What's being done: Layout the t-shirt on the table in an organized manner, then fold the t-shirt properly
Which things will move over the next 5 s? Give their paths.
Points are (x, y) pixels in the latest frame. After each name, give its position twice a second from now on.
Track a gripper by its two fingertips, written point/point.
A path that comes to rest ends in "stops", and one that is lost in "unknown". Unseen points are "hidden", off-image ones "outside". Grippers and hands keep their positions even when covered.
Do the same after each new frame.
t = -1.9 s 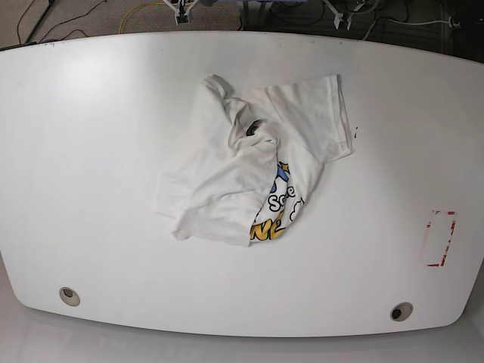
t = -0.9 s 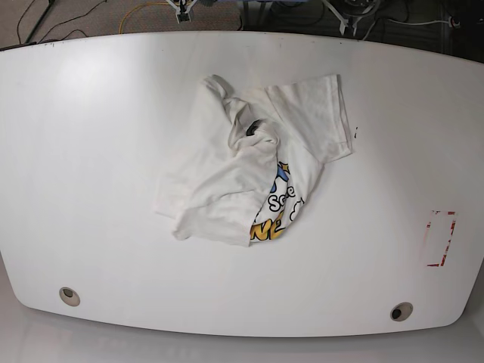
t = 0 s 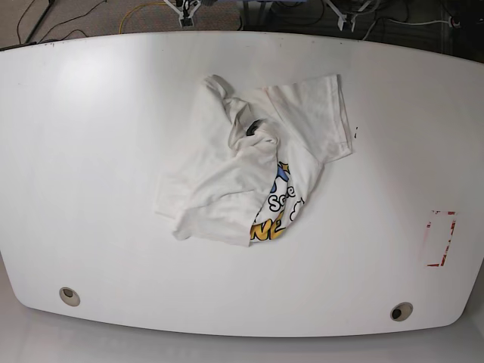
robot's left gripper: (338, 10)/(334, 9) outside outside outside outside (400, 11)/(395, 10) (411, 47)/(406, 46) (404, 58)/(398, 57) (412, 71)/(391, 68) stops
robot's right gripper: (202, 4)/(200, 4) outside outside outside outside outside (173, 44)/(170, 44) (217, 83)/(196, 88) (268, 108)/(248, 120) (285, 132)/(267, 145) (280, 134)/(264, 147)

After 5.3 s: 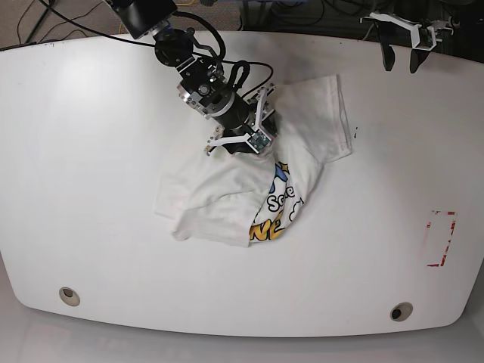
white printed t-shirt: (251, 162) (250, 162) (250, 162) (248, 166) (245, 183) (241, 209) (240, 234) (248, 250) (256, 257) (252, 263) (249, 266)
robot's left gripper: (413, 74)/(392, 72) (414, 74)/(393, 72) (413, 75)/(392, 72) (384, 82)/(364, 76) (359, 97)/(339, 89) (318, 98)/(300, 85) (279, 108)/(263, 93) (262, 128)/(248, 115) (262, 166)/(246, 158) (250, 191)/(234, 185) (239, 188)/(239, 188)
robot's right gripper: (270, 139)/(255, 152) (264, 140)/(260, 143) (266, 154)/(264, 156) (267, 214)/(265, 216) (271, 266)/(269, 268) (278, 348)/(276, 351) outside outside outside outside outside

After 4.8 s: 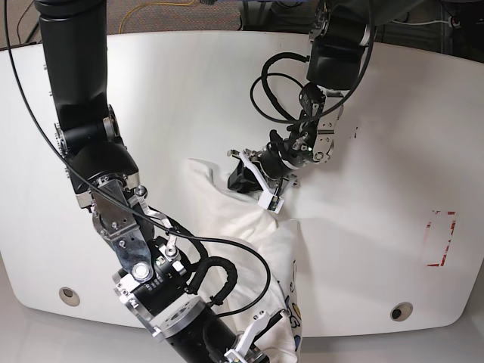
white printed t-shirt: (248, 266) (250, 265) (253, 253) (249, 236) (246, 232) (244, 234) (243, 236) (241, 238) (240, 239) (242, 239) (255, 235)
robot's left gripper: (242, 190)/(235, 187) (242, 187)/(242, 186) (295, 186)/(294, 186) (352, 193)/(351, 193) (424, 211)/(423, 211) (381, 192)/(365, 186) (344, 169)/(318, 158) (306, 158)/(284, 145) (293, 158)/(275, 147) (297, 159)/(296, 158) (361, 191)/(360, 190)

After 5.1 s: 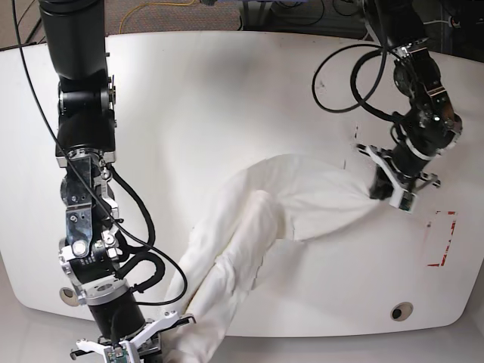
white printed t-shirt: (259, 234) (302, 253) (338, 301) (367, 339) (324, 313) (284, 252) (281, 196) (286, 163) (290, 146) (292, 140) (294, 139)
robot's left gripper: (377, 200)/(376, 200) (460, 237)/(459, 236) outside outside outside (472, 208)/(471, 208) (440, 123)/(439, 123) (447, 83)/(446, 83) (460, 76)/(441, 71) (466, 95)/(442, 90) outside/(469, 134)
robot's right gripper: outside outside outside outside outside (103, 275)/(102, 275) (109, 195)/(107, 195) (114, 146)/(113, 146) (128, 132)/(100, 131) (123, 163)/(90, 160) (142, 191)/(111, 187)

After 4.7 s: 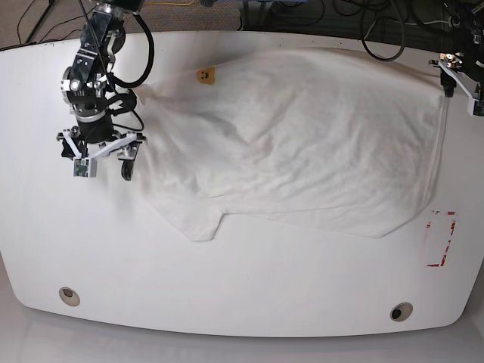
white printed t-shirt: (292, 141) (295, 138) (295, 138) (295, 138) (295, 138) (295, 138) (295, 138) (295, 137) (295, 136) (302, 133) (309, 141)
robot's left gripper: (478, 108)/(454, 104) outside/(473, 148) outside/(472, 180) (471, 202)/(449, 203) (432, 215)/(413, 216) (429, 213)/(411, 216) (432, 207)/(414, 210) (399, 215)/(386, 215) (390, 214)/(389, 214) (432, 199)/(431, 199) (452, 206)/(451, 206)
robot's right gripper: (128, 183)/(96, 180) (147, 186)/(118, 181) (153, 177)/(126, 172) (167, 179)/(142, 175) (155, 176)/(153, 175) (155, 175)/(154, 175) (155, 175)/(154, 175) (155, 175)/(153, 175) (152, 181)/(150, 181) (146, 183)/(144, 183) (145, 194)/(143, 194)

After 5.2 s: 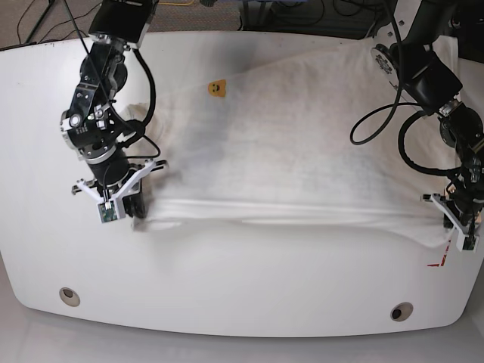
white printed t-shirt: (310, 147) (303, 214) (297, 281) (289, 320) (277, 247) (265, 174) (266, 169) (266, 165) (266, 163) stops
robot's left gripper: (451, 227)/(450, 226) (472, 303)/(470, 303) outside outside (443, 210)/(442, 210) (420, 142)/(419, 141) (431, 127)/(429, 126) (426, 123)/(424, 122) (427, 125)/(424, 124) (439, 128)/(415, 121) (453, 149)/(428, 142)
robot's right gripper: (138, 216)/(136, 217) (107, 303)/(105, 304) outside outside (115, 221)/(113, 222) (134, 148)/(132, 149) (136, 133)/(134, 134) (136, 126)/(134, 127) (137, 110)/(135, 111) (142, 97)/(113, 108) (139, 108)/(109, 120)

